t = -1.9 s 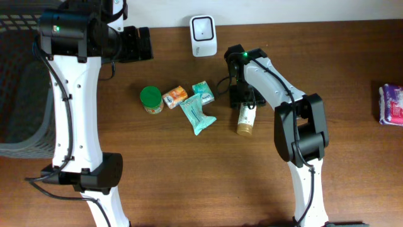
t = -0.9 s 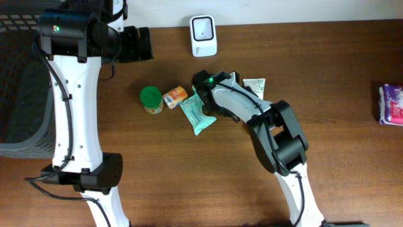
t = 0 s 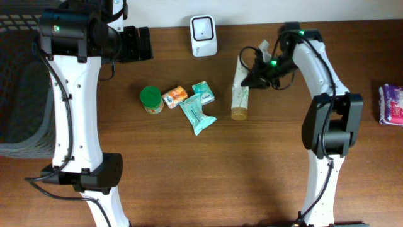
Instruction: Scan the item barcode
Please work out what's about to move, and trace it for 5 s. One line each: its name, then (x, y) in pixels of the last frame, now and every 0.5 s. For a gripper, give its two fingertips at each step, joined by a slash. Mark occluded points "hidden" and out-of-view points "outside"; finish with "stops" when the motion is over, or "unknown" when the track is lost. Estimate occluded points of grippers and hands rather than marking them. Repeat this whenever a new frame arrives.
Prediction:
white tube with gold cap: (241, 88) (253, 105) (247, 100) (218, 69) (214, 61) (252, 89) (274, 106) (250, 91) (217, 50) (201, 28) (312, 52)
robot's right gripper: (243, 85)/(243, 85) (255, 89)/(273, 96) (250, 104)/(254, 106) (208, 50)/(209, 51) (197, 52)/(198, 53) (265, 80)/(267, 80) (244, 94)/(263, 89) (256, 97)/(272, 98) (227, 37)/(227, 37) (203, 28)/(203, 28) (313, 54)/(313, 54)

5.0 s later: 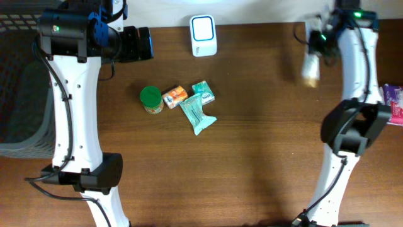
white tube with gold cap: (312, 52) (371, 106) stops
small teal tissue pack: (203, 92) (203, 92) (203, 92) (203, 92) (209, 74) (211, 70) (232, 71) hidden hidden hidden hidden
robot's right gripper: (313, 54)/(313, 54) (364, 98)/(390, 100) (220, 74)/(243, 73) (206, 95)/(208, 95) (224, 70)/(224, 70) (209, 73)/(209, 73) (230, 46)/(230, 46) (217, 21)/(217, 21) (347, 75)/(362, 77) (262, 68)/(289, 69) (186, 114)/(206, 108)

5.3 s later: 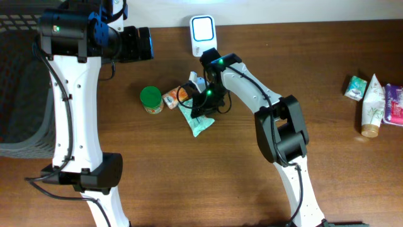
mint green wipes pouch: (196, 117) (207, 115) (218, 112) (229, 110) (229, 111) (230, 109) (230, 105) (229, 100) (240, 100) (250, 102) (249, 101)
robot's right gripper: (194, 116)/(196, 116) (249, 97)/(250, 97) (223, 105)/(232, 106) (221, 109)/(235, 104) (222, 111)/(232, 108) (227, 103)/(242, 97) (227, 115)/(237, 108) (230, 107)/(231, 107) (222, 104)/(224, 105) (256, 91)/(273, 94) (242, 90)/(258, 90)

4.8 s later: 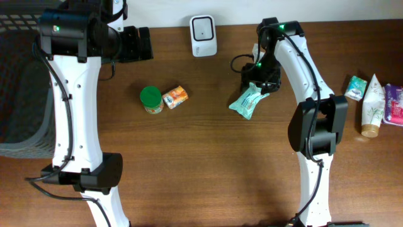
mint green wipes pouch: (249, 101) (248, 102) (241, 105) (204, 107) (204, 94) (204, 81) (202, 68) (195, 56) (201, 72) (210, 104) (211, 102)
robot's right gripper: (241, 90)/(259, 92) (232, 96)/(246, 96) (231, 97)/(236, 96) (219, 103)/(226, 108) (231, 103)/(246, 106) (226, 107)/(227, 107) (208, 74)/(208, 74) (203, 58)/(203, 58) (203, 57)/(203, 56) (217, 107)/(217, 107) (216, 99)/(216, 98)

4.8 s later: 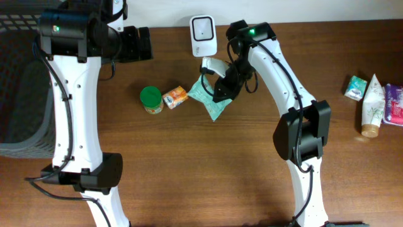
mint green wipes pouch: (210, 98) (212, 108) (213, 112) (213, 110) (201, 68) (196, 44) hidden (253, 91) (246, 87) (207, 36) (275, 35)
robot's right gripper: (216, 100)/(216, 100) (218, 97)/(218, 97) (221, 95)/(239, 88) (219, 113)/(224, 113) (208, 64)/(208, 63) (211, 53)/(211, 53) (263, 94)/(266, 93) (250, 82)/(271, 79) (248, 92)/(248, 92) (199, 30)/(199, 30) (242, 37)/(242, 37)

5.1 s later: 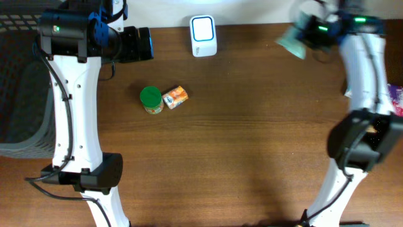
mint green wipes pouch: (295, 38) (324, 76) (349, 107) stops
small orange packet: (175, 97) (175, 97) (175, 97) (177, 100) (184, 108) (198, 112) (212, 108) (221, 104) (217, 92) (221, 71) (234, 64)
robot's right gripper: (292, 36)/(292, 36) (352, 104)/(357, 106) (237, 57)/(260, 60) (171, 90)/(184, 90) (203, 118)/(217, 117) (191, 108)/(198, 101) (204, 107)/(204, 107) (226, 105)/(231, 106) (227, 84)/(227, 84) (235, 70)/(235, 70) (238, 67)/(238, 67)

